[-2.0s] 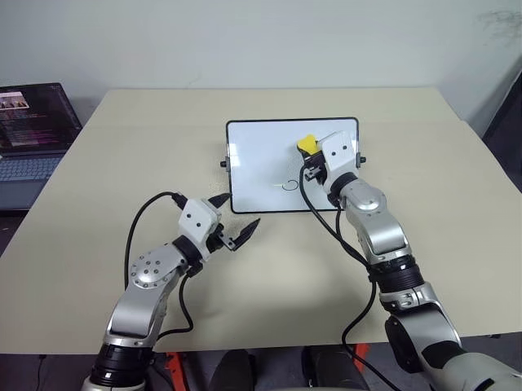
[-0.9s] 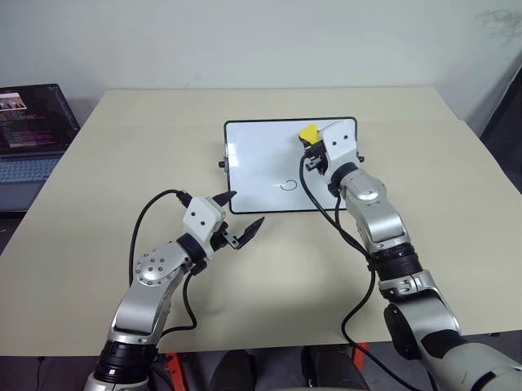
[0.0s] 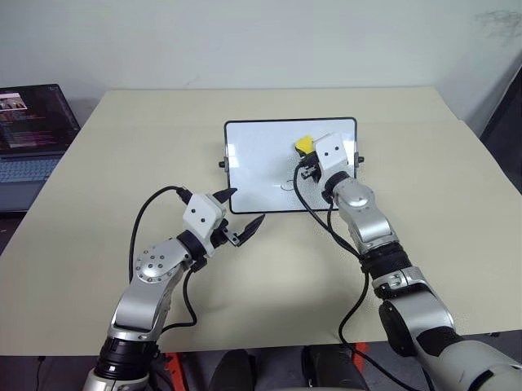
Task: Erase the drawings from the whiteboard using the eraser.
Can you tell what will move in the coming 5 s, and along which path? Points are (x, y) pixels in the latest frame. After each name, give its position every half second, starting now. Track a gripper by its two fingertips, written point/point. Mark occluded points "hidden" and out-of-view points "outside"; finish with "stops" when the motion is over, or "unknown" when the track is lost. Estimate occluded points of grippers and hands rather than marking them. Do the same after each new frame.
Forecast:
yellow and black eraser: (308, 150) (295, 191) (296, 204) (309, 160) (299, 168) (277, 195) (281, 193) (304, 180) (298, 173) (286, 166) (272, 161)
right gripper: (295, 147)/(316, 142) (287, 192)/(303, 183) (286, 206)/(303, 195) (299, 160)/(316, 152) (290, 169)/(307, 160) (268, 196)/(285, 187) (273, 196)/(288, 185) (296, 181)/(311, 171) (288, 174)/(305, 165) (275, 168)/(292, 158) (262, 164)/(278, 153)

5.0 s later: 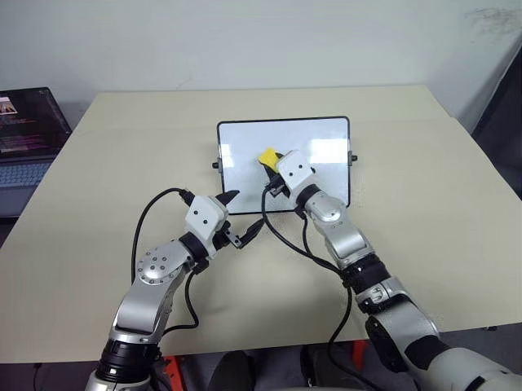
yellow and black eraser: (272, 161) (263, 180) (275, 187) (303, 189) (319, 189) (333, 180) (360, 189) (387, 198) (392, 208) (389, 213) (386, 217)
left gripper: (240, 191)/(268, 216) (238, 193)/(267, 218) (241, 191)/(268, 215) (244, 189)/(271, 214) (243, 187)/(271, 213) (246, 189)/(272, 215) (263, 196)/(285, 226) (280, 204)/(298, 237) (286, 213)/(300, 250) (286, 218)/(299, 254) (285, 218)/(298, 254)
right gripper: (262, 164)/(278, 153) (256, 184)/(268, 171) (267, 191)/(278, 178) (295, 193)/(307, 179) (311, 192)/(325, 180) (322, 182)/(340, 172) (349, 191)/(369, 182) (377, 200)/(397, 193) (381, 205)/(403, 202) (376, 204)/(400, 206) (374, 206)/(398, 209)

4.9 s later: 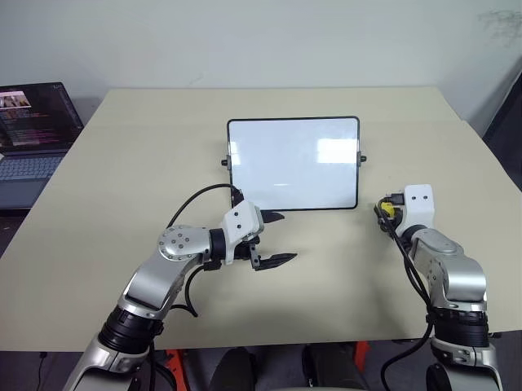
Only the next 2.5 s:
left gripper: (285, 218)/(298, 254) (285, 218)/(298, 254) (285, 217)/(297, 253) (281, 216)/(295, 252) (226, 210)/(259, 226) (181, 234)/(221, 237)
right gripper: (374, 206)/(398, 209) (373, 206)/(397, 209) (366, 213)/(410, 209) (375, 203)/(419, 202) (391, 219)/(436, 221) (390, 237)/(433, 236)

